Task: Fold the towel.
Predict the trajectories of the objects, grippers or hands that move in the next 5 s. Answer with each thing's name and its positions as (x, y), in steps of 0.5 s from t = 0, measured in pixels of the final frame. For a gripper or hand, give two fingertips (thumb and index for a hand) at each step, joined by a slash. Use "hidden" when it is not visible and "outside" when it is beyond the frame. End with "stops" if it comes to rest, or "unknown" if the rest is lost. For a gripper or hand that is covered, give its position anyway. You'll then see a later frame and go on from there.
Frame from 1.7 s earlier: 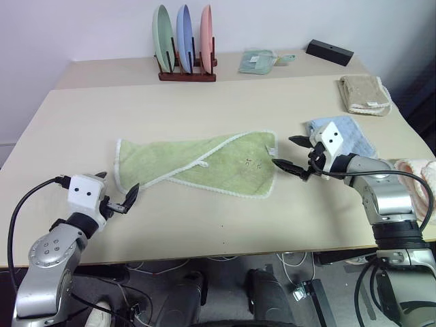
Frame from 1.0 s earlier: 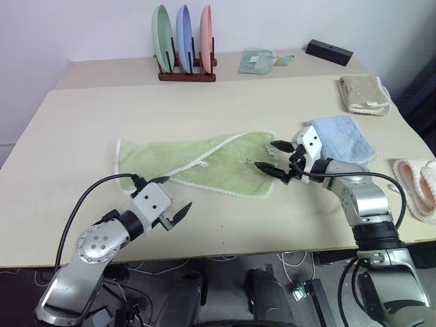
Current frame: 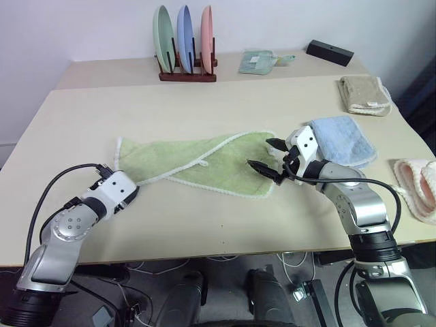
green towel: (201, 163) (201, 163) (201, 163) (200, 163) (196, 166) (187, 172) (180, 178) (174, 128) (176, 97) (187, 152) (190, 172)
left gripper: (117, 170)/(139, 186) (117, 167)/(140, 183) (117, 163)/(140, 180) (124, 168)/(139, 179) (133, 188)/(136, 191) (129, 209)/(132, 212) (115, 218)/(119, 221) (85, 137)/(88, 141) (73, 98)/(75, 102) (90, 181)/(93, 185) (98, 189)/(101, 192)
right gripper: (266, 140)/(247, 161) (264, 139)/(245, 160) (262, 138)/(244, 159) (263, 137)/(244, 158) (264, 134)/(247, 158) (260, 129)/(251, 153) (249, 130)/(248, 145) (265, 79)/(266, 84) (280, 62)/(280, 66) (285, 143)/(285, 148) (275, 153)/(275, 158)
human hand: outside outside outside outside outside outside outside outside (406, 82)/(403, 90) (388, 76)/(386, 83) (388, 77)/(385, 84)

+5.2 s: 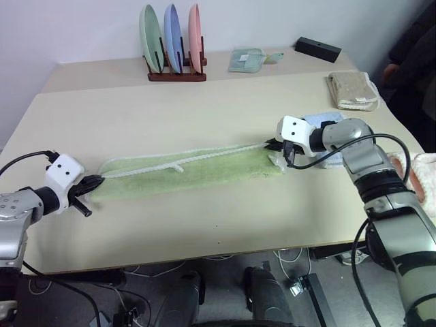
green towel: (189, 170) (188, 169) (188, 167) (186, 167) (189, 167) (189, 167) (196, 167) (211, 168) stops
left gripper: (103, 176)/(105, 178) (105, 166)/(107, 168) (92, 156)/(108, 163) (69, 151)/(92, 157) (158, 169)/(175, 183) (192, 176)/(207, 193) (198, 178)/(214, 195) (202, 177)/(218, 194) (201, 179)/(217, 196) (196, 178)/(213, 193) (173, 190)/(192, 199)
right gripper: (265, 142)/(264, 146) (264, 142)/(264, 147) (269, 131)/(264, 145) (289, 124)/(275, 145) (266, 165)/(264, 173) (266, 165)/(270, 173) (270, 160)/(272, 165) (263, 153)/(263, 157) (239, 170)/(238, 173) (249, 149)/(246, 153) (244, 155)/(242, 159)

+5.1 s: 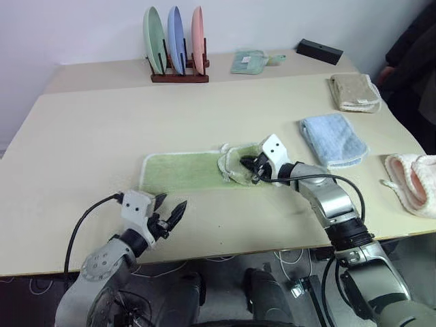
green towel: (211, 168) (213, 169) (199, 166) (184, 163) (197, 164) (197, 166) (196, 168) (193, 169) (194, 170) (180, 156) (152, 135)
left gripper: (167, 193)/(187, 200) (165, 174)/(169, 182) (141, 159)/(141, 164) (153, 149)/(153, 153) (202, 152)/(202, 156) (183, 146)/(184, 150) (164, 140)/(165, 144) (173, 165)/(174, 168) (160, 173)/(144, 179) (153, 159)/(141, 166) (136, 135)/(134, 139)
right gripper: (241, 158)/(240, 161) (226, 146)/(220, 168) (222, 144)/(214, 174) (229, 150)/(221, 179) (228, 149)/(221, 173) (219, 142)/(215, 156) (210, 135)/(209, 138) (210, 162)/(209, 166) (218, 147)/(208, 175) (217, 148)/(208, 183) (216, 152)/(207, 188)

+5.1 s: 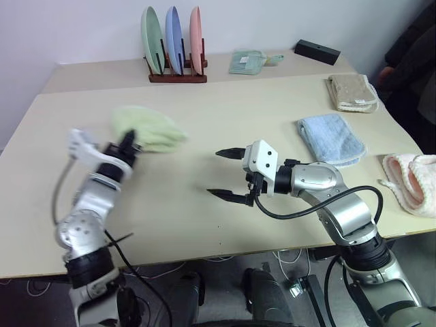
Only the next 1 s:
green towel: (146, 130) (69, 155) (68, 170)
left gripper: (132, 130)/(133, 134) (60, 161)/(61, 165) (72, 152)/(47, 157)
right gripper: (215, 153)/(206, 189) (217, 154)/(208, 189) (229, 143)/(218, 175)
human hand: (380, 76)/(377, 82) (393, 84)/(390, 91) outside

